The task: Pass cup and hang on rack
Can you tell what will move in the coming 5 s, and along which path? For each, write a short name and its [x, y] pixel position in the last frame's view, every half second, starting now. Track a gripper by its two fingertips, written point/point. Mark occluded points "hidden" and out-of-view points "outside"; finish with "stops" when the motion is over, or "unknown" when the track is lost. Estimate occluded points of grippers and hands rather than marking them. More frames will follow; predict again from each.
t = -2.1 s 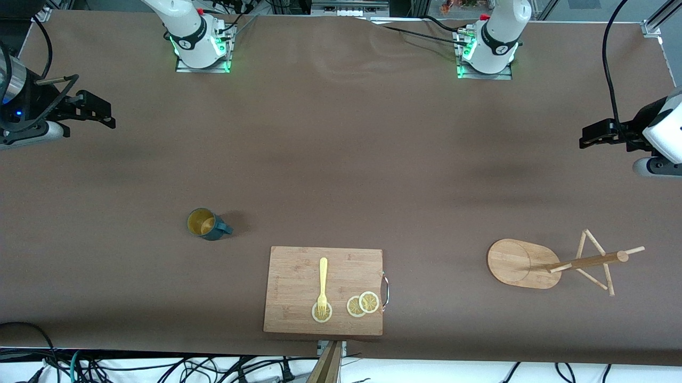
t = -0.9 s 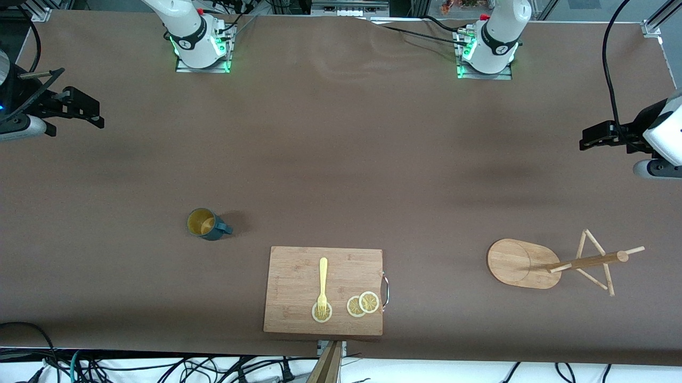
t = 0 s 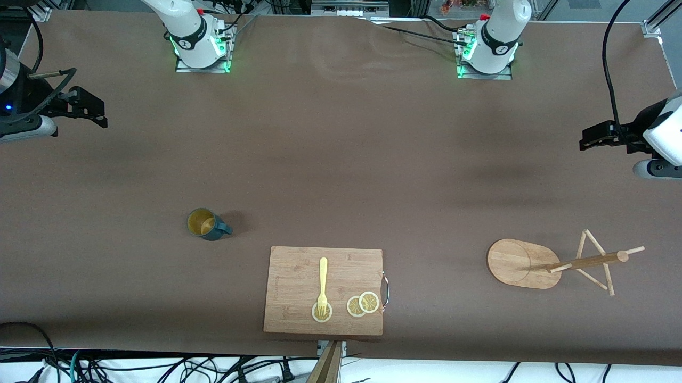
teal mug with yellow interior: [208, 224] [208, 224] [208, 224] [208, 224] [208, 224] [208, 224] [208, 224] [210, 224] [216, 223] [222, 223] [270, 212]
robot's right gripper: [58, 132]/[104, 124] [58, 132]/[104, 124] [58, 132]/[104, 124] [83, 147]/[124, 139] [116, 176]/[153, 168] [147, 213]/[179, 206] [163, 223]/[192, 219] [175, 221]/[193, 220] [182, 221]/[194, 220] [195, 221]/[197, 221] [250, 213]/[251, 212]

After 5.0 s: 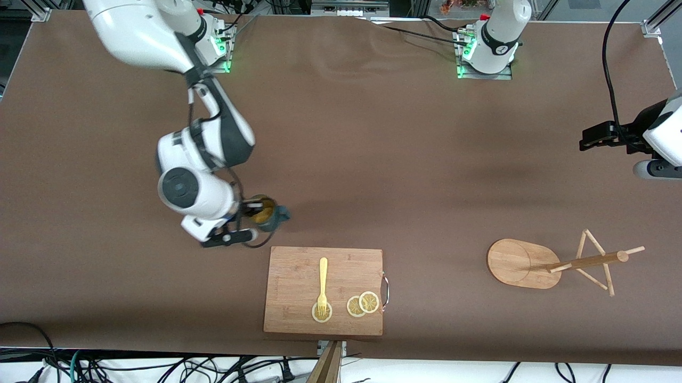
teal mug with yellow interior: [266, 214] [361, 171] [398, 147] [403, 148] stops
robot's left gripper: [582, 146]/[625, 148] [582, 146]/[625, 148] [573, 147]/[616, 150] [552, 148]/[592, 154] [546, 141]/[578, 163] [528, 133]/[540, 167] [491, 151]/[491, 185] [458, 151]/[457, 182] [445, 146]/[444, 174] [435, 146]/[434, 173] [426, 146]/[424, 172]
robot's right gripper: [247, 214]/[248, 213] [339, 172]/[341, 172] [385, 143]/[386, 143] [389, 144]/[390, 144] [390, 145]/[393, 144] [387, 143]/[400, 142] [360, 140]/[392, 139] [264, 164]/[302, 167] [166, 161]/[206, 161] [104, 138]/[144, 135] [90, 137]/[131, 135]

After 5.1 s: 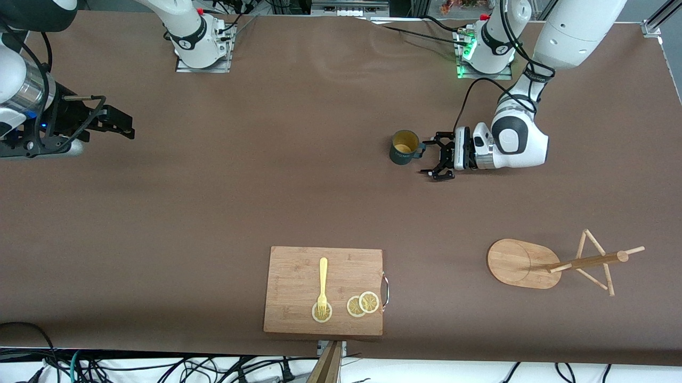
teal mug with yellow interior: [405, 148] [405, 148] [406, 149] [408, 154] [419, 163] [455, 171] [502, 176] [542, 187] [571, 209] [577, 221] [580, 230]
robot's left gripper: [423, 145]/[421, 171] [417, 144]/[416, 167] [416, 154]/[415, 160] [419, 157]/[419, 163] [424, 157]/[425, 163] [465, 161]/[465, 166] [507, 155]/[505, 158] [544, 168]/[539, 169] [574, 187]/[567, 187] [575, 205]/[568, 206] [579, 214]/[571, 214]
robot's right gripper: [89, 137]/[131, 135] [86, 138]/[127, 136] [81, 140]/[122, 137] [81, 140]/[122, 137] [65, 143]/[108, 140] stops

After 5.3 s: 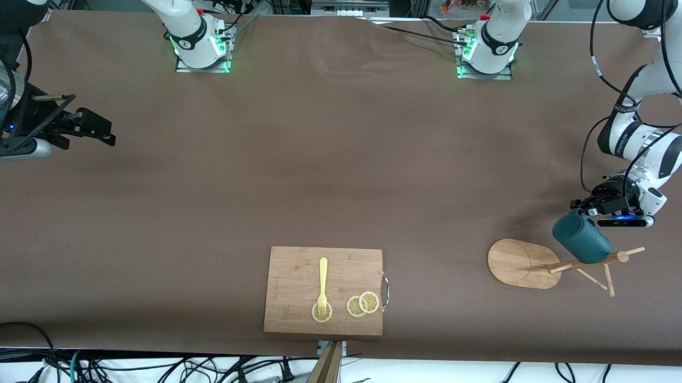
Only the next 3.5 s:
robot's left gripper: [580, 217]/[572, 217] [588, 211]/[562, 214] [579, 176]/[559, 181] [580, 143]/[575, 152] [577, 140]/[594, 146] [572, 156]/[605, 161] [592, 150]/[634, 156] [579, 130]/[621, 131]

